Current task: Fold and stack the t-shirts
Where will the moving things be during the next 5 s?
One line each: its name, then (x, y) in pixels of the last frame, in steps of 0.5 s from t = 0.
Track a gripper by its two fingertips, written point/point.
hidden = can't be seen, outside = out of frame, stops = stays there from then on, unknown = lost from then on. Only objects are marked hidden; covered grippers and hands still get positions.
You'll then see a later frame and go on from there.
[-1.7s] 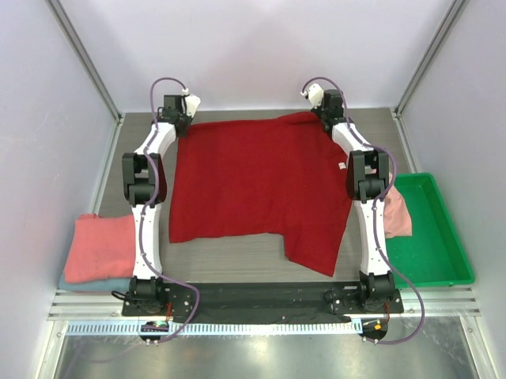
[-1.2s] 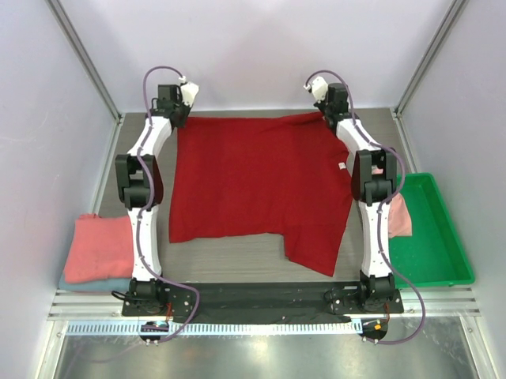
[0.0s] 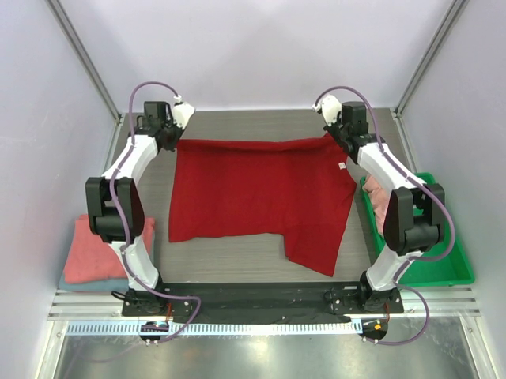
red t-shirt: (266, 196) (267, 199) (267, 199) (267, 199) (267, 199) (267, 199) (267, 199) (267, 199) (267, 193) (267, 183) (266, 175)
robot's left gripper: (172, 142)/(173, 142) (174, 173)/(176, 174) (178, 147)/(179, 148) (191, 165)/(192, 165) (192, 174)/(193, 174) (192, 175)/(192, 176) (193, 178)/(194, 178) (192, 173)/(192, 173) (192, 164)/(193, 164) (190, 152)/(191, 152) (186, 134)/(188, 135)
robot's right gripper: (343, 132)/(343, 132) (332, 169)/(334, 167) (308, 159)/(311, 155) (304, 164)/(308, 160) (305, 160)/(309, 157) (302, 162)/(304, 161) (303, 167)/(303, 167) (285, 175)/(290, 170) (325, 155)/(330, 152) (326, 139)/(332, 136) (327, 137)/(333, 134)

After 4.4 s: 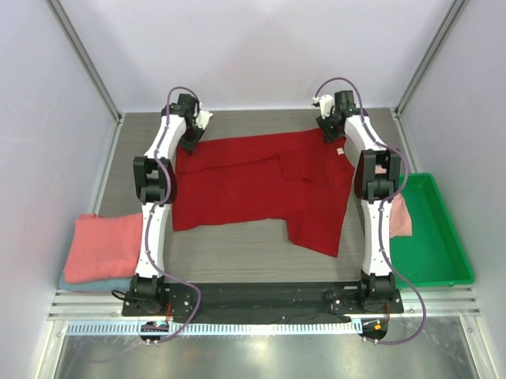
red t-shirt: (267, 184) (266, 175) (266, 175) (266, 175) (266, 175) (266, 175) (266, 175) (266, 175) (265, 171) (263, 161) (263, 156)
robot's left gripper: (191, 154)/(191, 154) (187, 136)/(188, 137) (163, 106)/(178, 111) (175, 170)/(187, 174) (172, 179)/(187, 185) (166, 185)/(182, 189) (168, 205)/(178, 207) (172, 212)/(175, 213) (173, 196)/(174, 196) (175, 172)/(175, 172) (171, 156)/(171, 156)
robot's right gripper: (326, 141)/(332, 138) (327, 137)/(333, 134) (330, 142)/(336, 135) (327, 235)/(326, 227) (327, 251)/(324, 242) (326, 245)/(326, 245) (326, 243)/(326, 243) (325, 242)/(325, 242) (320, 209)/(320, 209) (326, 152)/(326, 152) (327, 133)/(327, 133)

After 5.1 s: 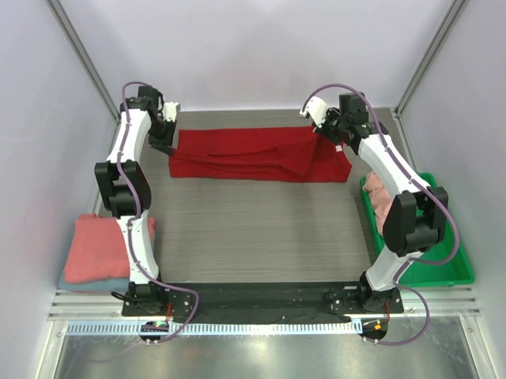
robot's left gripper: (172, 154)/(172, 154) (176, 151)/(176, 151) (170, 140)/(180, 142) (182, 156)/(187, 158) (182, 160)/(187, 161) (180, 159)/(186, 161) (179, 161)/(186, 163) (184, 169)/(190, 176) (183, 174)/(188, 181) (182, 171)/(183, 174) (185, 189)/(185, 189)
robot's right gripper: (326, 131)/(326, 131) (321, 115)/(321, 115) (314, 120)/(325, 111) (300, 151)/(307, 144) (299, 154)/(305, 148) (300, 154)/(300, 153) (282, 121)/(288, 114) (290, 138)/(297, 131) (293, 140)/(299, 133) (292, 143)/(299, 136) (296, 145)/(302, 138)

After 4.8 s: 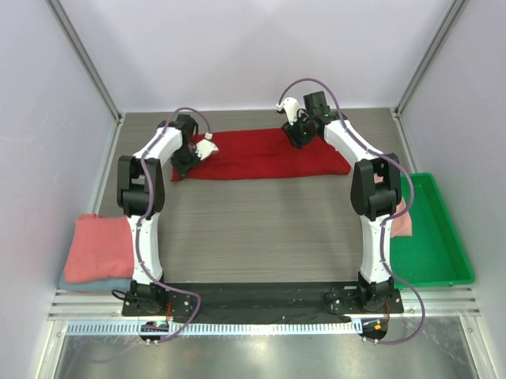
red t-shirt: (263, 154) (259, 175) (255, 184) (251, 184) (251, 184) (252, 186) (254, 190) (258, 186) stops
robot's left gripper: (183, 179)/(183, 179) (201, 224)/(201, 225) (233, 235)/(232, 237) (241, 228)/(241, 233) (228, 242)/(229, 245) (232, 248)/(233, 251) (257, 254)/(258, 257) (277, 243)/(279, 248) (212, 173)/(224, 175) (209, 240)/(220, 234) (225, 240)/(235, 236)
robot's right gripper: (292, 145)/(299, 137) (301, 148)/(308, 142) (291, 139)/(297, 133) (276, 124)/(284, 117) (288, 121)/(297, 116) (281, 145)/(290, 140) (270, 142)/(278, 136) (264, 137)/(274, 132) (301, 129)/(313, 128) (297, 234)/(307, 239) (288, 246)/(298, 251)

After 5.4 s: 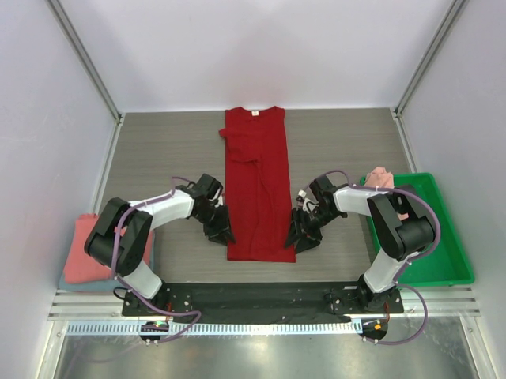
red t-shirt: (258, 186) (258, 185) (258, 178) (257, 163) (256, 155) (255, 152) (255, 152) (255, 152) (255, 153) (257, 155) (261, 159)
robot's left gripper: (229, 243)/(235, 241) (230, 249)/(233, 248) (235, 236)/(235, 236) (229, 180)/(230, 180) (229, 169)/(229, 169) (220, 160)/(229, 158) (217, 192)/(226, 188) (223, 198)/(232, 191) (227, 194)/(231, 191) (228, 188)/(229, 188) (226, 169)/(226, 169)
robot's right gripper: (285, 247)/(295, 252) (285, 247)/(294, 252) (291, 243)/(291, 243) (291, 180)/(291, 180) (287, 167)/(287, 167) (282, 154)/(291, 154) (292, 188)/(299, 192) (286, 189)/(292, 194) (285, 190)/(288, 192) (287, 192)/(287, 192) (290, 182)/(290, 182)

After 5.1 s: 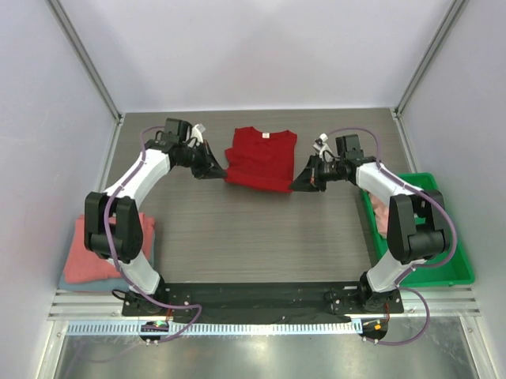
red t-shirt: (262, 159) (263, 154) (263, 147) (263, 145) (263, 145) (264, 146) (260, 157) (242, 190) (210, 215) (168, 230) (160, 238)
robot's left gripper: (226, 175)/(226, 175) (235, 140)/(235, 140) (227, 124)/(239, 121) (221, 142)/(234, 138) (227, 151)/(235, 144) (243, 152)/(248, 145) (246, 159)/(246, 159) (225, 193)/(226, 193) (191, 205)/(192, 205) (156, 223)/(157, 223) (141, 232)/(142, 232)
robot's right gripper: (290, 188)/(290, 188) (294, 145)/(294, 145) (284, 121)/(291, 125) (276, 139)/(283, 143) (275, 148)/(282, 151) (274, 148)/(281, 151) (278, 147)/(285, 148) (293, 155)/(301, 152) (294, 160)/(302, 157) (294, 160)/(302, 157) (286, 168)/(293, 164)

